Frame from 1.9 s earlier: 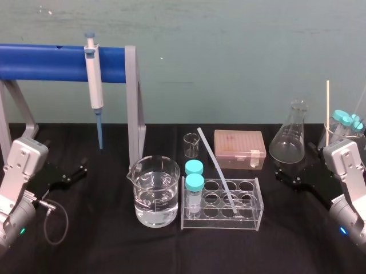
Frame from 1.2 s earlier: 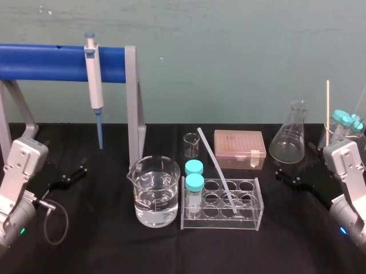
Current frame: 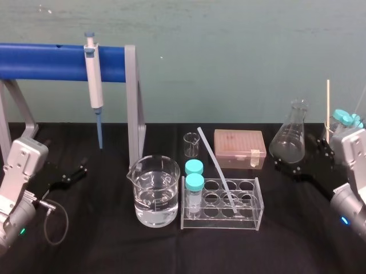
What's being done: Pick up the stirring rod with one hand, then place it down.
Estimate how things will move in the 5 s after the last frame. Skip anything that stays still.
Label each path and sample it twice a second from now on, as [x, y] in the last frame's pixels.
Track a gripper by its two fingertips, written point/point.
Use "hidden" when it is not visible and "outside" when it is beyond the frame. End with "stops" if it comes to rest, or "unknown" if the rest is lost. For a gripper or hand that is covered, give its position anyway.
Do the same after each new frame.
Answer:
white stirring rod: [218, 170] [218, 170] [218, 170] [218, 170] [218, 170] [218, 170] [219, 169] [221, 167] [222, 161] [226, 149] [236, 128]
robot's right gripper: [274, 153]/[306, 138] [241, 139]/[267, 128] [202, 144]/[224, 132] [190, 149]/[212, 137] [189, 150]/[211, 138] [190, 148]/[210, 138] [196, 145]/[205, 140] [201, 144]/[203, 143] [203, 136]/[205, 135] [211, 123]/[214, 122] [222, 102]/[225, 100]

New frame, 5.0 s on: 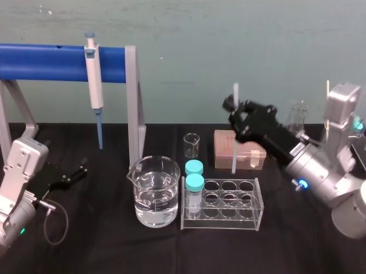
white stirring rod: [236, 128] [251, 110] [257, 103] [256, 105] [256, 106] [255, 107] [254, 108] [254, 108] [254, 107] [253, 109] [247, 118]
robot's right gripper: [222, 102]/[225, 100] [246, 72]/[249, 71] [248, 73]/[251, 71] [246, 75]/[249, 74] [247, 77]/[249, 75] [245, 78]/[247, 76] [244, 78]/[247, 77] [244, 77]/[247, 76] [244, 77]/[247, 76] [244, 78]/[247, 76] [232, 92]/[234, 90]

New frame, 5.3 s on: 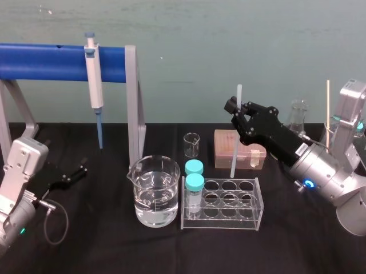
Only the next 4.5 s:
white stirring rod: [237, 131] [231, 144] [229, 155] [229, 162] [228, 163] [225, 164] [222, 169] stops
robot's right gripper: [225, 104]/[227, 102] [218, 118]/[220, 116] [215, 130]/[217, 129] [217, 136]/[219, 134] [217, 137]/[219, 135] [212, 137]/[221, 131] [206, 141]/[226, 128] [216, 132]/[242, 119] [270, 131]/[303, 128] [272, 137]/[304, 134]

